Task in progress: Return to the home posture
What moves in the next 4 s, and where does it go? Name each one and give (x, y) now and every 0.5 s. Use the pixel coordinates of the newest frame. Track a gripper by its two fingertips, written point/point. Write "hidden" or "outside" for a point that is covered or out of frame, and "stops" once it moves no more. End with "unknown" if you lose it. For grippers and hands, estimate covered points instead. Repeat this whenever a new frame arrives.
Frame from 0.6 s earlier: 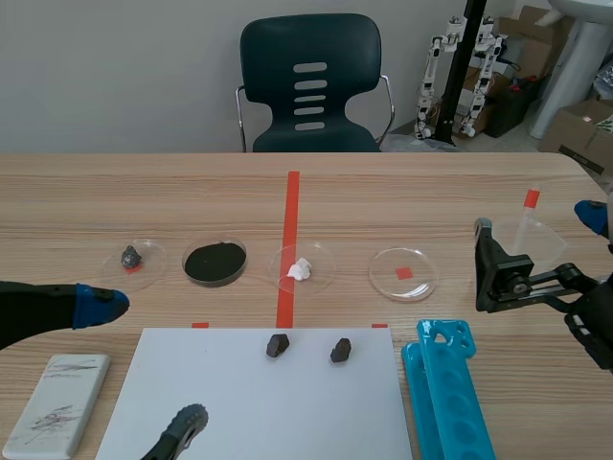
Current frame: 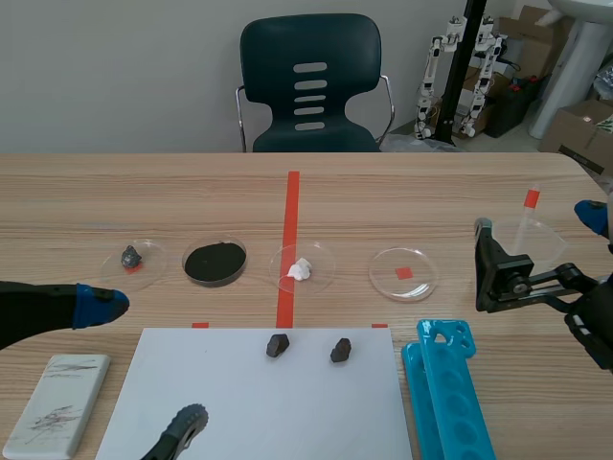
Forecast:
right gripper: (482, 222)/(578, 207) (470, 257)/(577, 225) (458, 292)/(576, 243) (461, 354)/(583, 296) (450, 357)/(574, 287) stops

